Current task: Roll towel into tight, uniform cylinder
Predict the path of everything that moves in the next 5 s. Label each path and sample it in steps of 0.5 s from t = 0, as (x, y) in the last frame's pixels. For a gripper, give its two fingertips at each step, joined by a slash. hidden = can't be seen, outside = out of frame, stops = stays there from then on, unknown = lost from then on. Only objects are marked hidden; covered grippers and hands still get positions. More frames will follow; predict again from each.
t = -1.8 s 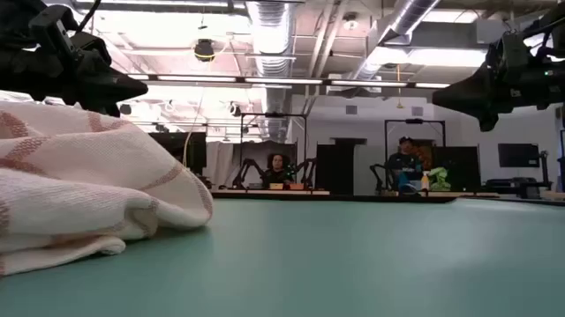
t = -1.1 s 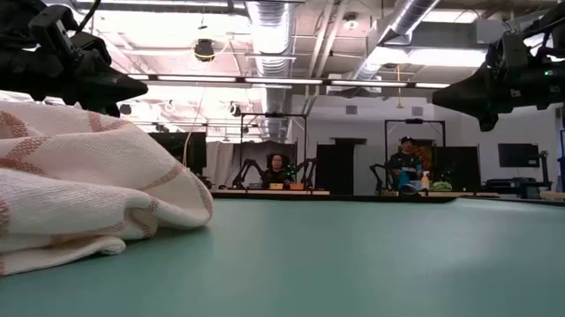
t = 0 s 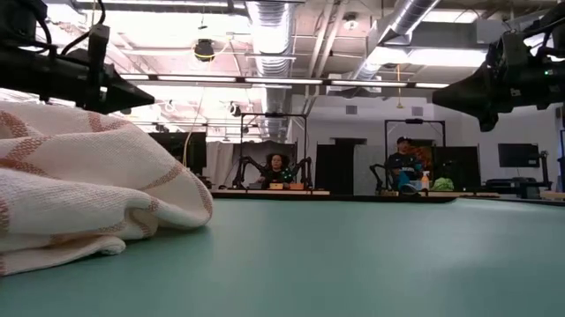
white checked towel: (88, 183) (88, 183) (88, 183) (88, 183) (88, 183) (88, 183) (88, 183) (88, 183) (88, 181) (95, 174) (110, 159)
robot's left gripper: (160, 96)/(160, 96) (157, 37)/(156, 34) outside (40, 29)/(18, 5) (58, 76)/outside (46, 123)/outside (27, 179)/outside (23, 177)/outside (4, 187)/outside (67, 126)/(67, 126) (180, 15)/(180, 15)
robot's right gripper: (430, 97)/(430, 102) (436, 43)/(434, 52) (426, 22)/(423, 32) (389, 34)/(386, 51) (379, 62)/(377, 83) (378, 64)/(376, 84) (378, 64)/(376, 84) (378, 65)/(376, 85) (378, 65)/(376, 85) (374, 36)/(371, 60) (342, 10)/(342, 31)

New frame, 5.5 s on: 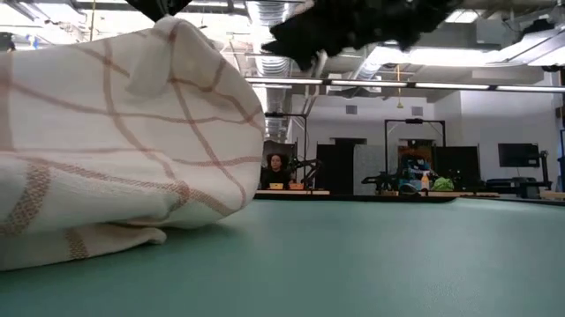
white checked towel: (126, 144) (134, 155) (138, 171) (141, 164) (138, 166) (135, 167) (146, 169) (151, 170) (155, 171) stops
robot's left gripper: (174, 23)/(174, 23) (203, 52)/(203, 52) (215, 71)/(215, 71) (225, 65)/(225, 65) (226, 64)/(226, 64) (234, 57)/(234, 57) (222, 69)/(222, 69) (191, 75)/(184, 66) (152, 120)/(147, 112) (123, 166)/(118, 160) (116, 186)/(112, 183)
robot's right gripper: (271, 25)/(261, 41) (261, 7)/(241, 11) (260, 52)/(237, 43) (227, 107)/(210, 92) (245, 141)/(232, 129) (250, 144)/(246, 140) (261, 87)/(261, 86) (308, 76)/(308, 76) stops

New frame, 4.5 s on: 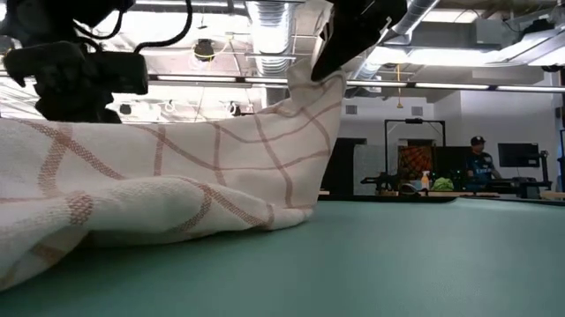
white checked towel: (159, 173) (158, 173) (153, 165) (172, 117) (192, 75) (194, 110) (244, 138) (269, 146) stops
robot's left gripper: (123, 166)/(118, 160) (116, 186)/(112, 183) (134, 120)/(134, 120) outside outside (187, 40)/(187, 40) (207, 46)/(203, 41) (238, 87)/(228, 80) (261, 119)/(247, 115) (258, 157)/(244, 160) (247, 188)/(236, 193)
robot's right gripper: (310, 77)/(310, 78) (310, 77)/(310, 77) (300, 42)/(300, 43) (321, 0)/(321, 0) outside outside outside (343, 6)/(343, 6) stops

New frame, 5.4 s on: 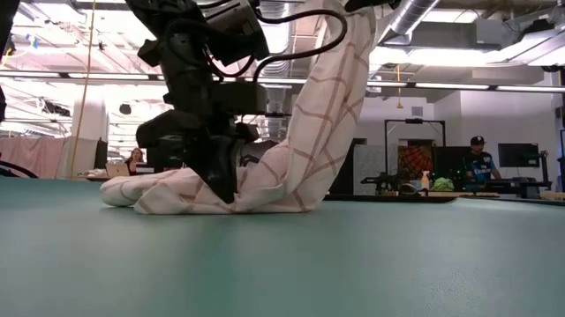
white checked towel: (269, 146) (258, 133) (261, 107) (290, 94) (313, 92) (320, 93) (323, 95) (309, 92) (306, 95) (304, 95) (299, 90)
robot's left gripper: (240, 192)/(239, 192) (238, 97)/(238, 97) outside outside outside outside outside outside outside outside outside
robot's right gripper: (344, 8)/(344, 8) (344, 10)/(344, 11) outside outside outside outside outside outside outside outside outside

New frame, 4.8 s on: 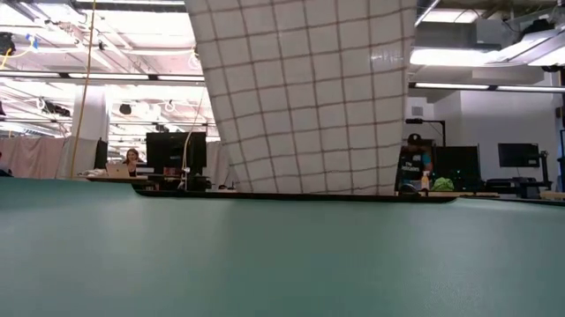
white checked towel: (305, 92) (291, 88) (276, 95) (284, 111) (284, 116) (301, 222) (305, 243) stops
robot's left gripper: outside outside outside outside outside outside (224, 58)/(220, 45) (256, 141)/(258, 132) (255, 156)/(258, 150) stops
robot's right gripper: outside outside outside outside outside outside (429, 111)/(442, 107) (380, 130)/(389, 126) (365, 178)/(375, 176) (371, 197)/(380, 193) (371, 203)/(379, 201)

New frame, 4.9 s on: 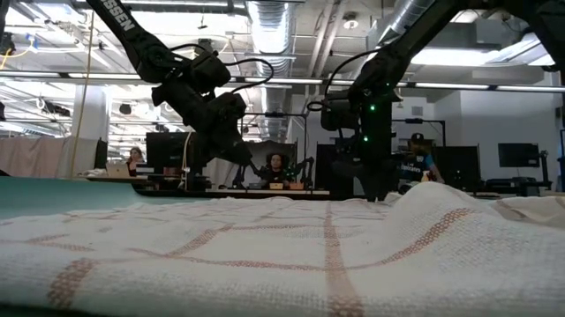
robot's left gripper: (254, 156)/(256, 150) (254, 157)/(256, 151) (250, 163)/(252, 159) (240, 198)/(240, 198) (233, 203)/(233, 203) (232, 203)/(232, 203) (231, 204)/(231, 204) (232, 204)/(232, 204) (242, 148)/(242, 148) (208, 132)/(208, 132) (130, 111)/(130, 111)
robot's right gripper: (370, 203)/(380, 201) (376, 201)/(377, 201) (370, 189)/(370, 188) (370, 190)/(370, 190) (373, 177)/(373, 177) (390, 176)/(391, 176) (413, 185)/(416, 184) (441, 181)/(446, 178) (400, 154)/(406, 152) (400, 116)/(406, 117) (432, 125)/(437, 129)

